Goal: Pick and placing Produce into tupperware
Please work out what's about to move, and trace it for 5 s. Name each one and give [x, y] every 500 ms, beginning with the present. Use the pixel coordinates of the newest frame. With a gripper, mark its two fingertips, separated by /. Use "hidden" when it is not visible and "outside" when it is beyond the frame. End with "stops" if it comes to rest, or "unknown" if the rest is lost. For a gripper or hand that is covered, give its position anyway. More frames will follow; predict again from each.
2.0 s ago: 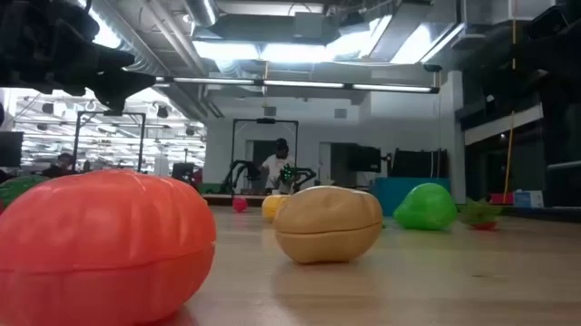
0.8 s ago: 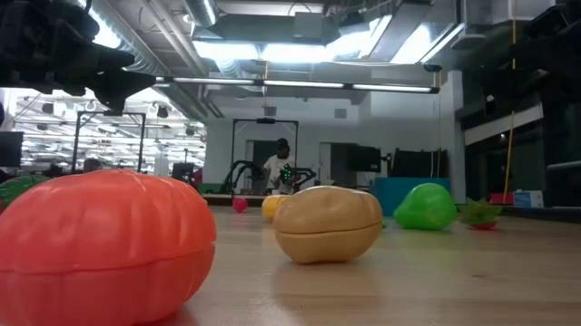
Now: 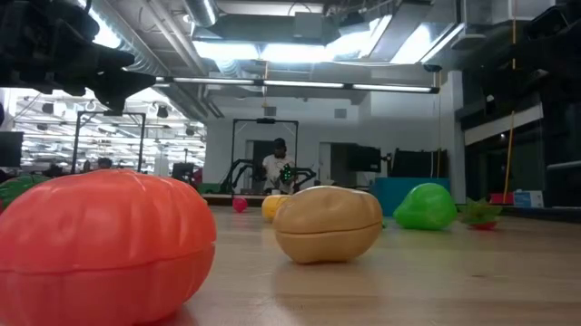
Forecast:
robot's left gripper: [153, 82]/[132, 64] [154, 82]/[132, 64] [153, 82]/[132, 64] [155, 81]/[134, 66] [155, 81]/[134, 66] [155, 81]/[134, 64] [157, 66]/[138, 45] [171, 75]/[161, 60] [208, 82]/[196, 71] [235, 95]/[224, 88] [236, 103]/[226, 95]
robot's right gripper: [512, 52]/[474, 75] [512, 52]/[474, 75] [512, 52]/[474, 75] [512, 52]/[474, 75] [511, 51]/[474, 74] [505, 50]/[470, 73] [488, 55]/[462, 76] [469, 55]/[449, 72] [453, 74]/[436, 88] [461, 118]/[442, 125] [484, 165]/[452, 168]

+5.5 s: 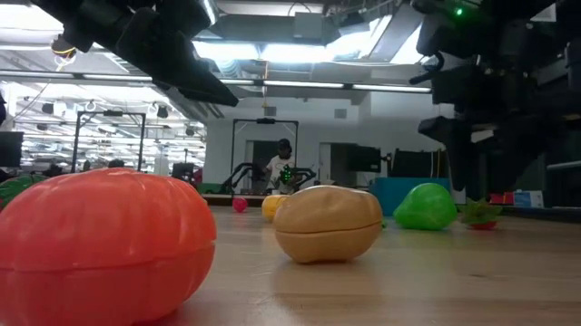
red toy strawberry with green leaves: [481, 215] [480, 215] [478, 214] [473, 209] [466, 204] [448, 164] [444, 94] [440, 59] [447, 60] [453, 61] [441, 81]
robot's left gripper: [236, 103]/[226, 95] [236, 103]/[226, 95] [236, 103]/[226, 95] [236, 103]/[226, 95] [236, 103]/[227, 95] [236, 103]/[227, 95] [237, 102]/[225, 97] [241, 107]/[235, 101] [248, 95]/[240, 84] [250, 68]/[237, 57] [249, 79]/[241, 68]
robot's right gripper: [500, 195]/[460, 193] [506, 224]/[465, 217] [496, 235]/[458, 227] [493, 234]/[464, 229] [488, 231]/[468, 227] [459, 174]/[445, 175] [447, 100]/[441, 103] [435, 56]/[430, 63] [448, 65]/[439, 73] [448, 49]/[437, 59] [430, 75]/[430, 80]

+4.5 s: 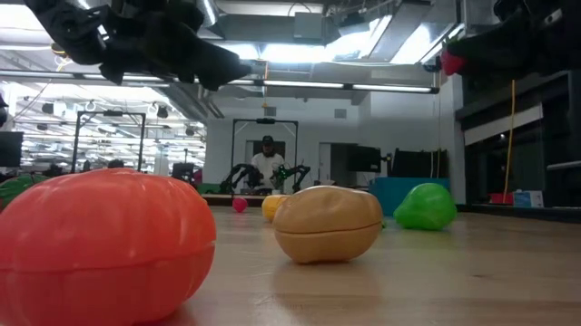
red toy strawberry with green leaves: [453, 61] [441, 81] [438, 98] [429, 117] [420, 136] [414, 158] hidden hidden hidden hidden hidden
robot's left gripper: [250, 68]/[237, 57] [249, 79]/[241, 68] [250, 79]/[242, 68] [248, 89]/[239, 78] [247, 93]/[238, 83] [246, 99]/[242, 92] [246, 100]/[241, 93] [246, 100]/[241, 93] [245, 101]/[241, 94] [243, 105]/[240, 99] [241, 88]/[236, 80]
robot's right gripper: [448, 49]/[437, 59] [430, 75]/[430, 80] [426, 97]/[429, 99] [415, 114]/[419, 114] [407, 137]/[409, 139] [402, 160]/[405, 162] [402, 182]/[405, 183] [403, 187]/[407, 188] [400, 183]/[406, 185] [390, 147]/[396, 150] [397, 84]/[397, 92]

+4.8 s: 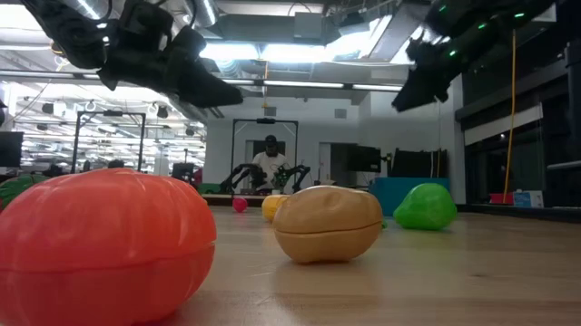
robot's left gripper: [244, 99]/[241, 93] [231, 82]/[223, 72] [225, 81]/[214, 65] [224, 95]/[221, 81] [201, 123]/[212, 116] [139, 127]/[159, 123] [119, 134]/[143, 131] [113, 158]/[138, 159] [115, 174]/[140, 178] [112, 187]/[138, 193] [108, 204]/[135, 209]
robot's right gripper: [393, 104]/[397, 109] [404, 75]/[400, 86] [406, 82]/[402, 93] [412, 95]/[407, 106] [412, 96]/[407, 106] [412, 98]/[407, 106] [412, 98]/[407, 106] [412, 98]/[407, 106] [414, 102]/[409, 110] stops

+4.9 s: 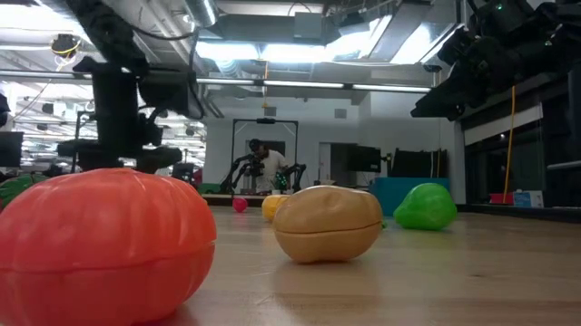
red toy strawberry: hidden hidden hidden hidden hidden [193, 100] [202, 83] [218, 80] [237, 88] [286, 86] [321, 85]
robot's left gripper: [111, 201]/[137, 206] [116, 205]/[142, 209] [121, 205]/[141, 208] [126, 206]/[138, 208] [172, 167]/[180, 165] [197, 102]/[200, 96] [214, 83]/[213, 74] [226, 82]/[224, 73] [247, 92]/[246, 85] [293, 90]/[293, 83] [338, 84]/[339, 77]
robot's right gripper: [417, 106]/[411, 114] [417, 106]/[411, 114] [417, 106]/[411, 114] [417, 106]/[411, 114] [417, 106]/[411, 114] [417, 106]/[411, 114] [417, 96]/[410, 105] [411, 83]/[403, 94] [388, 77]/[379, 87] [374, 69]/[364, 78] [361, 65]/[352, 73]

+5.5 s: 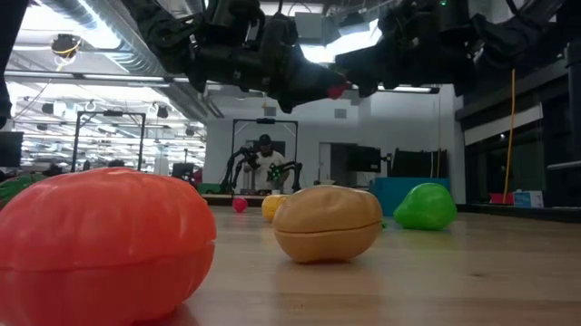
red toy strawberry: [336, 86] [335, 86] [336, 87] [336, 86] [345, 88] [363, 99] [387, 119] [402, 135] [405, 151] [400, 162] [393, 170]
robot's left gripper: [342, 89]/[343, 82] [342, 89]/[343, 83] [342, 90]/[343, 83] [342, 90]/[343, 79] [336, 104]/[337, 93] [291, 88]/[290, 77] [259, 97]/[259, 89] stops
robot's right gripper: [335, 60]/[328, 67] [332, 67]/[328, 72] [330, 69]/[330, 70] [330, 70]/[330, 70] [342, 70]/[342, 70] [356, 85]/[356, 85] [381, 106]/[381, 106] [395, 124]/[395, 124] [397, 146]/[398, 146] [382, 160]/[382, 160] [377, 166]/[377, 166]

